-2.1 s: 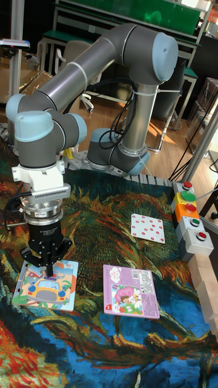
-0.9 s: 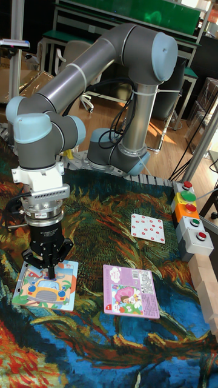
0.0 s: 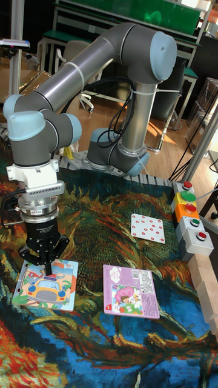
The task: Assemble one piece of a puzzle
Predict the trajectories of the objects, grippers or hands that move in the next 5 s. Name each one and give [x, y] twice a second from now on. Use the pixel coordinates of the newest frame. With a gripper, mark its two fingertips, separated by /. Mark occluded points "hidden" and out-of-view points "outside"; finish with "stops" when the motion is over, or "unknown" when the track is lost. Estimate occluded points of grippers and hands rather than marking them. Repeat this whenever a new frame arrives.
black two-finger gripper: [48, 275]/[50, 274] [47, 273]/[50, 273] [47, 272]/[50, 272] [47, 272]/[50, 271] [47, 271]/[50, 271] [47, 270]/[50, 270] [46, 270]/[49, 270] [43, 274]/[46, 273] [40, 277]/[43, 276] stops

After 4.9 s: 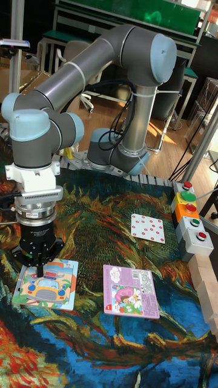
black two-finger gripper: [39, 277]/[42, 277] [43, 280]/[46, 279] [43, 281]/[45, 281] [42, 283]/[45, 282] [41, 284]/[44, 284] [41, 284]/[44, 283] [41, 283]/[44, 283] [41, 283]/[44, 282] [41, 283]/[44, 282] [39, 282]/[42, 282] [39, 281]/[42, 281]

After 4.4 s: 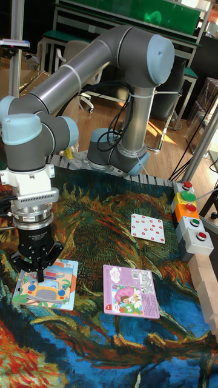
black two-finger gripper: [40, 282]/[42, 282] [39, 281]/[42, 281] [39, 281]/[42, 281] [40, 280]/[43, 280] [41, 279]/[44, 279] [41, 278]/[44, 278] [41, 277]/[43, 277] [40, 277]/[43, 277] [39, 277]/[42, 277] [38, 276]/[41, 275] [38, 274]/[40, 273]

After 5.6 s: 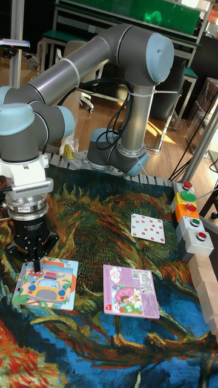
black two-finger gripper: [36, 271]/[39, 271] [30, 270]/[33, 270] [24, 269]/[27, 269] [24, 269]/[26, 268] [25, 268]/[27, 268] [26, 268]/[28, 268] [27, 268]/[30, 267] [28, 268]/[31, 268] [29, 269]/[32, 269] stops

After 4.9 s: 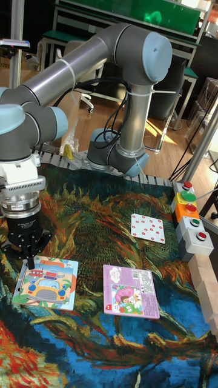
black two-finger gripper: [30, 269]/[33, 269] [31, 270]/[34, 270] [32, 270]/[35, 270] [33, 271]/[36, 271] [33, 270]/[36, 270] [33, 270]/[36, 270] [35, 272]/[37, 271] [36, 273]/[39, 273] [36, 273]/[39, 273] [36, 272]/[39, 272] [39, 273]/[42, 273]

